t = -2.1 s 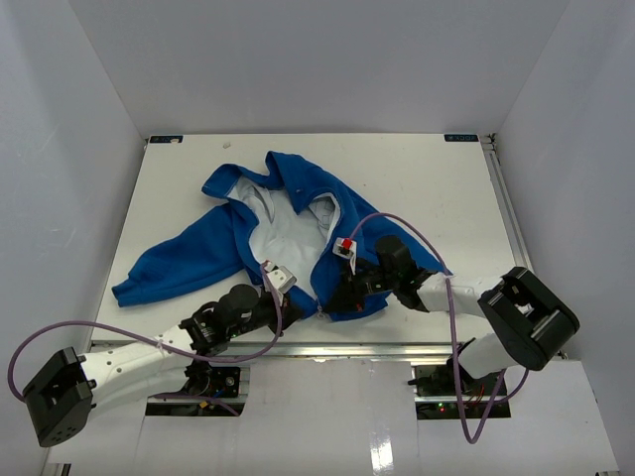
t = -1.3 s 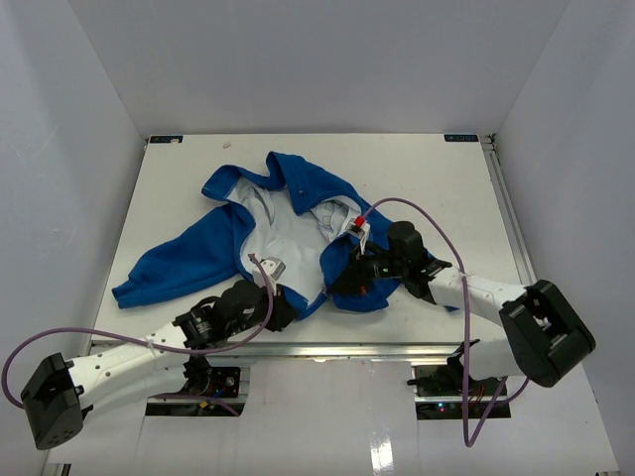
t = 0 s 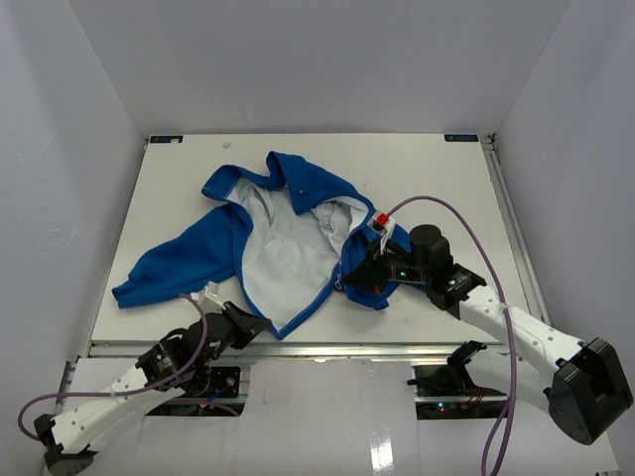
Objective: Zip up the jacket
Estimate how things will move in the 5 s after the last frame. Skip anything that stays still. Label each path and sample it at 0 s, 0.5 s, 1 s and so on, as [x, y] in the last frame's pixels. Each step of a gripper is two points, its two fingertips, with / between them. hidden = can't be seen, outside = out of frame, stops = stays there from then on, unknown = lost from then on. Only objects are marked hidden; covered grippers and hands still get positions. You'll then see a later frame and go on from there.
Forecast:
robot's left gripper: [269, 321]/[269, 321] [264, 324]/[264, 324] [256, 332]/[256, 332] [273, 320]/[277, 316] [282, 322]/[286, 319] [285, 320]/[289, 316] [287, 320]/[294, 313] [288, 320]/[294, 312] [294, 313]/[294, 312] [297, 294]/[297, 294] [303, 301]/[303, 301]
robot's right gripper: [343, 278]/[343, 278] [344, 278]/[344, 278] [345, 277]/[345, 277] [347, 277]/[347, 276] [348, 276]/[348, 276] [348, 275]/[348, 275] [349, 274]/[349, 274] [349, 274]/[349, 274] [347, 277]/[347, 276] [335, 292]/[335, 292] [329, 304]/[329, 304]

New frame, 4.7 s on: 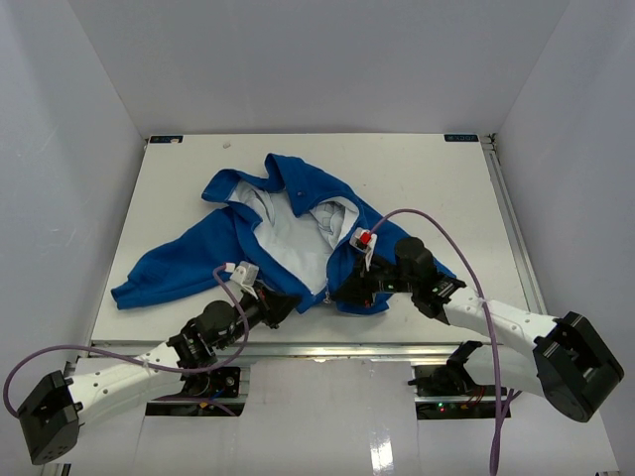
blue jacket with white lining: [280, 239] [280, 247] [279, 251] [279, 252] [279, 252] [280, 253] [280, 253] [280, 254] [280, 254] stops
robot's right gripper: [331, 295]/[331, 295] [329, 308]/[329, 308] [328, 316]/[328, 316] [322, 310]/[322, 310] [330, 301]/[330, 301] [329, 304]/[329, 304] [329, 310]/[328, 309] [328, 309]/[328, 309] [328, 309]/[328, 309] [329, 307]/[329, 307] [332, 312]/[332, 312]

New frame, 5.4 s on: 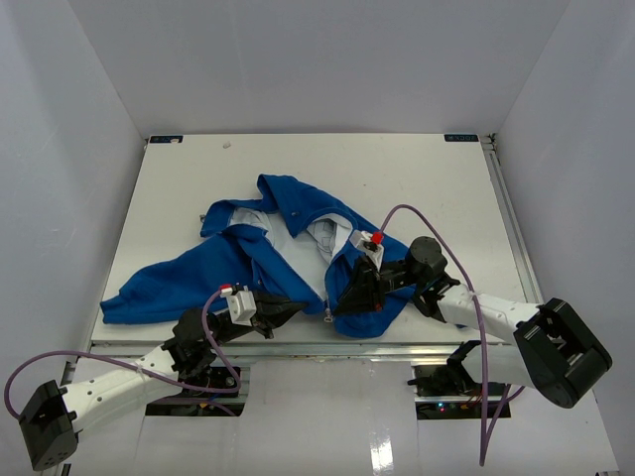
robot's left gripper: [308, 302]/[308, 302] [307, 302]/[307, 302] [308, 301]/[308, 301] [308, 302]/[308, 302] [311, 305]/[311, 305] [313, 308]/[313, 308] [313, 305]/[315, 315] [314, 305]/[318, 325] [316, 301]/[321, 322] [320, 308]/[320, 308] [321, 311]/[321, 311]

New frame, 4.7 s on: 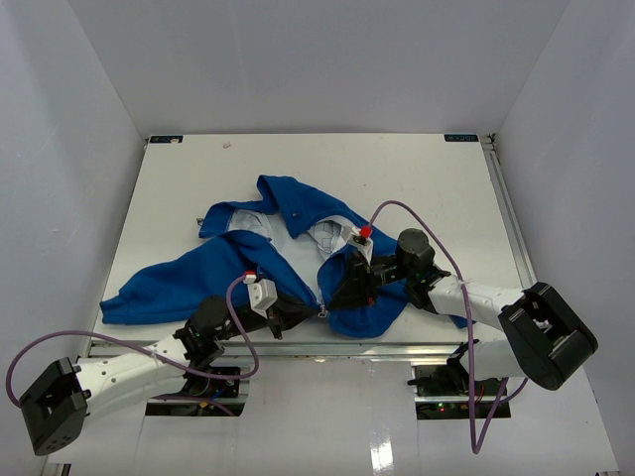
robot's right gripper: [326, 306]/[326, 306] [325, 305]/[325, 305] [325, 305]/[325, 305] [324, 305]/[324, 305] [322, 298]/[322, 293] [335, 280]/[341, 270] [328, 304]/[334, 297] [322, 309]/[329, 303] [323, 308]/[328, 304] stops

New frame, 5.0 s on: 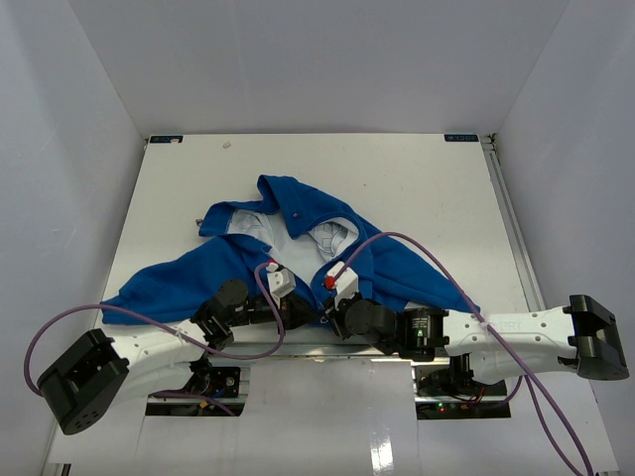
robot's left gripper: [321, 314]/[321, 314] [321, 314]/[321, 314] [322, 313]/[322, 313] [322, 311]/[322, 311] [324, 310]/[324, 310] [324, 310]/[324, 310] [324, 311]/[324, 311] [321, 317]/[321, 317] [320, 327]/[320, 327] stops
robot's right gripper: [322, 311]/[325, 307] [321, 312]/[325, 309] [323, 307]/[323, 307] [322, 303]/[322, 303] [322, 298]/[322, 298] [320, 295]/[320, 295] [314, 286]/[314, 286] [312, 289]/[315, 285] [320, 306]/[325, 285] [326, 327]/[327, 302] [321, 318]/[322, 303]

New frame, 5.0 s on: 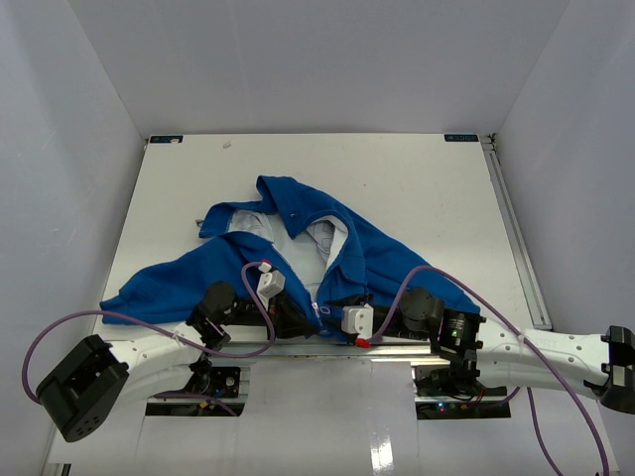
robot's left gripper: [319, 330]/[319, 330] [319, 331]/[319, 331] [319, 332]/[319, 332] [319, 332]/[319, 332] [319, 332]/[319, 332] [319, 331]/[319, 331] [317, 319]/[317, 329] [315, 309]/[320, 326] [318, 312]/[318, 312] [313, 311]/[313, 311] [310, 312]/[310, 312]
robot's right gripper: [321, 317]/[322, 303] [325, 317]/[327, 303] [324, 326]/[327, 303] [323, 318]/[330, 296] [320, 320]/[326, 299] [320, 309]/[321, 304] [318, 298]/[318, 298] [310, 306]/[310, 306] [309, 304]/[309, 304] [313, 256]/[313, 256] [325, 212]/[325, 212]

